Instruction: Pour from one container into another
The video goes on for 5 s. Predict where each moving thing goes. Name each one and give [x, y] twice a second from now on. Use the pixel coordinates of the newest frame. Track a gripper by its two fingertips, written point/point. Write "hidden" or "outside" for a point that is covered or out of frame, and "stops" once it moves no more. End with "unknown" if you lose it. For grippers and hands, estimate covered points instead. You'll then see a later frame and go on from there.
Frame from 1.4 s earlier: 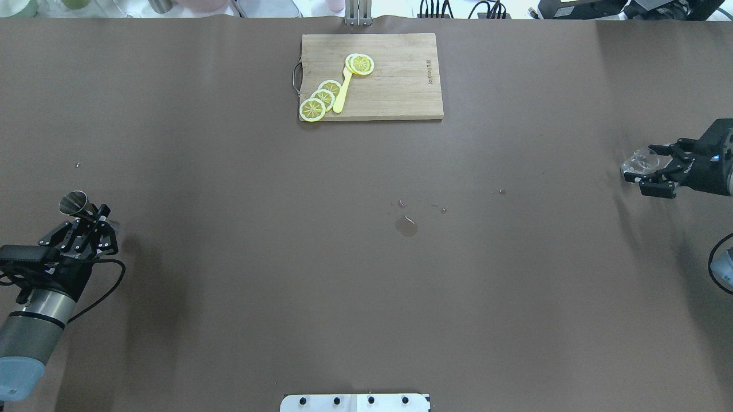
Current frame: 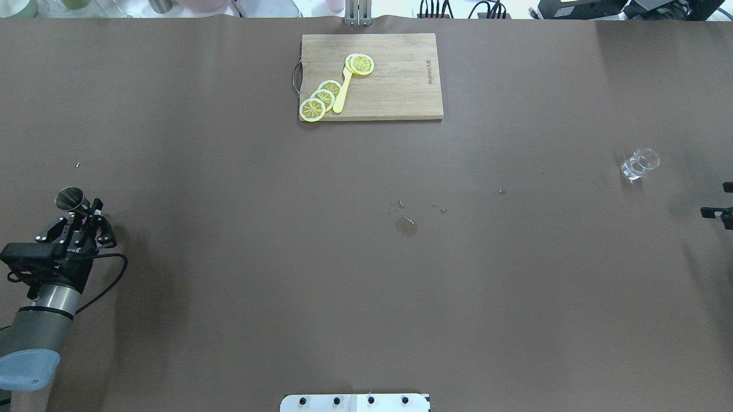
robot's left gripper: [90, 200]/[101, 200] [100, 200]/[110, 201] [104, 202]/[114, 202] [104, 203]/[114, 202] [103, 203]/[113, 203] [96, 205]/[120, 205] [86, 208]/[128, 208] [85, 208]/[129, 208] [69, 204]/[115, 205] [47, 198]/[96, 201] [42, 186]/[94, 193]
robot's right gripper: [704, 213]/[724, 190] outside outside outside outside outside outside outside outside outside outside

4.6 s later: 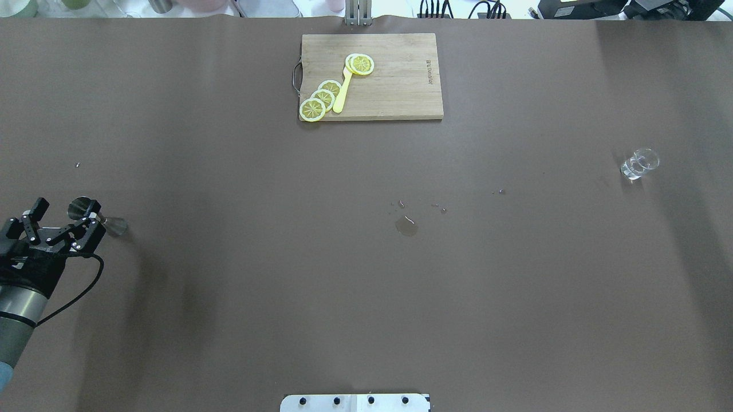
robot's left gripper: [45, 198]/[95, 201] [43, 183]/[94, 191] [61, 161]/[110, 175] [89, 144]/[132, 162] [103, 131]/[143, 150] [93, 109]/[132, 133] [53, 107]/[92, 132] [11, 119]/[48, 140] outside outside outside

